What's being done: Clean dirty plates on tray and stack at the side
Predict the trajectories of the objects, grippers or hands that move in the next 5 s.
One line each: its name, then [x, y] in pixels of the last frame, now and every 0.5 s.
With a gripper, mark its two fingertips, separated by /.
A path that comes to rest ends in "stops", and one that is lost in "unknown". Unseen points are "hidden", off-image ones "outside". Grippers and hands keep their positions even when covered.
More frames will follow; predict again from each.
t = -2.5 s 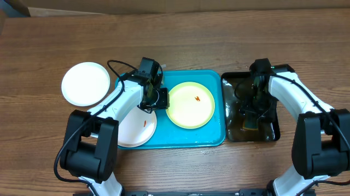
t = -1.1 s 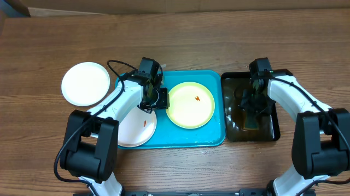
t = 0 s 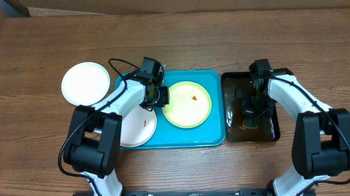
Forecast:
green and yellow sponge: [250, 119] [250, 113] [250, 107] [250, 101] [227, 95] [206, 94] [206, 97] [206, 101] [218, 98] [230, 96] [243, 94]
robot's left gripper: [163, 102]/[164, 102] [164, 102]/[164, 102] [164, 102]/[164, 102] [164, 101]/[164, 101] [168, 99]/[168, 99] [170, 100]/[170, 100] stops
robot's right gripper: [251, 115]/[251, 115] [251, 106]/[251, 106] [251, 106]/[251, 106] [251, 96]/[251, 96] [226, 88]/[226, 88] [206, 86]/[206, 86] [205, 92]/[205, 92] [204, 98]/[204, 98] [193, 106]/[193, 106] [193, 91]/[193, 91] [247, 91]/[247, 91]

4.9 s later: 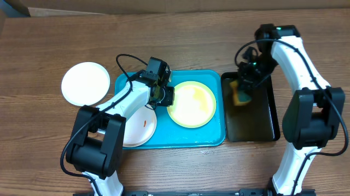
yellow plate: [191, 105] [191, 105] [192, 104] [192, 101] [191, 86] [211, 77] [238, 94] [247, 93] [253, 99] [191, 76] [117, 63]
green and yellow sponge: [240, 94] [254, 95] [253, 96] [252, 96] [252, 96] [252, 96] [252, 96] hidden hidden hidden [252, 96]
robot's left gripper: [167, 100]/[171, 100] [166, 100]/[172, 100] [166, 100]/[172, 100] [171, 100]/[172, 100] [163, 79]/[163, 79] [192, 69]/[192, 69] [221, 79]/[221, 79] [245, 76]/[245, 76] [239, 86]/[239, 86] [167, 61]/[168, 61] [69, 83]/[69, 83]
robot's right gripper: [240, 91]/[240, 91] [252, 93]/[255, 93] [255, 74]/[269, 78] [282, 64]/[306, 78] [290, 60]/[313, 75] [315, 63]/[337, 81] stops

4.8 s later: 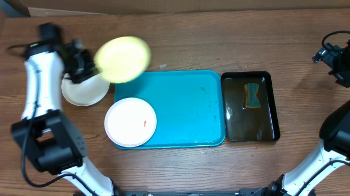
yellow plate: [122, 59] [109, 68] [96, 76] [86, 83] stops
pinkish-white plate: [131, 122] [131, 122] [131, 122] [131, 122] [131, 122] [137, 121] [143, 120] [152, 119] [166, 116] [180, 113] [180, 108]
robot's left gripper: [97, 72]/[98, 72] [53, 87]/[53, 87] [57, 97]/[70, 83] [90, 112]/[103, 102] [98, 121]/[112, 116] [101, 125]/[110, 121] [105, 127]/[112, 124] [132, 119]/[138, 117] [156, 111]/[161, 110] [155, 110]/[158, 110] [157, 109]/[157, 109]

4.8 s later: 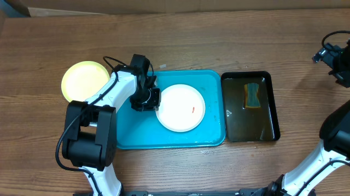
green and yellow sponge: [252, 96] [252, 96] [252, 96] [252, 96] [252, 99] [250, 104] [253, 101] stops
robot's left gripper: [157, 109]/[157, 109] [157, 106]/[158, 106] [155, 104]/[160, 103] [155, 104]/[160, 104] [154, 104]/[160, 103] [154, 105]/[160, 104] stops
robot's right gripper: [315, 63]/[337, 81] [301, 62]/[315, 79] [265, 83]/[282, 90] [249, 89]/[264, 93] [253, 101]/[253, 102] [252, 107]/[253, 107] [243, 99]/[260, 102] [244, 94]/[256, 96] [243, 93]/[257, 96] [246, 94]/[255, 96] [248, 97]/[255, 98]

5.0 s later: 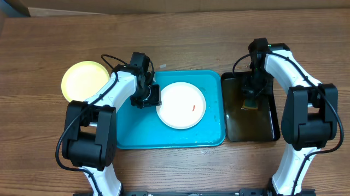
green and yellow sponge: [251, 100] [250, 102] [252, 100] [256, 97] [258, 94] [244, 92] [217, 87] [189, 93] [193, 100] [190, 96] [212, 86]
robot's right gripper: [248, 97]/[255, 98] [252, 99]/[252, 99] [253, 98]/[253, 98] [261, 93]/[261, 93] [259, 92]/[259, 92] [256, 89]/[256, 89] [217, 84]/[217, 84] [193, 89]/[193, 89] [195, 96]/[195, 96] [180, 102]/[180, 102] [217, 83]/[217, 83]

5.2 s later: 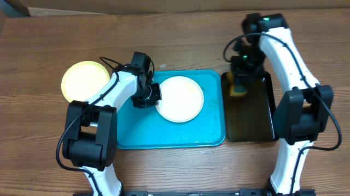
pinkish-white plate: [179, 99] [179, 99] [179, 99] [182, 102] [185, 86] [207, 83] [239, 92] [236, 84] [207, 75] [134, 73] [68, 74]
green and yellow sponge: [237, 85] [252, 91] [251, 91] [251, 91] [251, 91] hidden hidden hidden [251, 91] stops
robot's left gripper: [156, 104]/[157, 103] [156, 104]/[158, 103] [155, 104]/[158, 103] [161, 105]/[161, 105] [154, 87]/[154, 87] [189, 72]/[190, 72] [226, 81]/[226, 81] [231, 77]/[231, 77] [192, 71]/[192, 71] [79, 75]/[79, 75] [47, 88]/[47, 88]
robot's right gripper: [239, 83]/[240, 83] [251, 90]/[253, 90] [249, 74]/[265, 77] [287, 65]/[311, 78] [290, 66]/[314, 79] stops

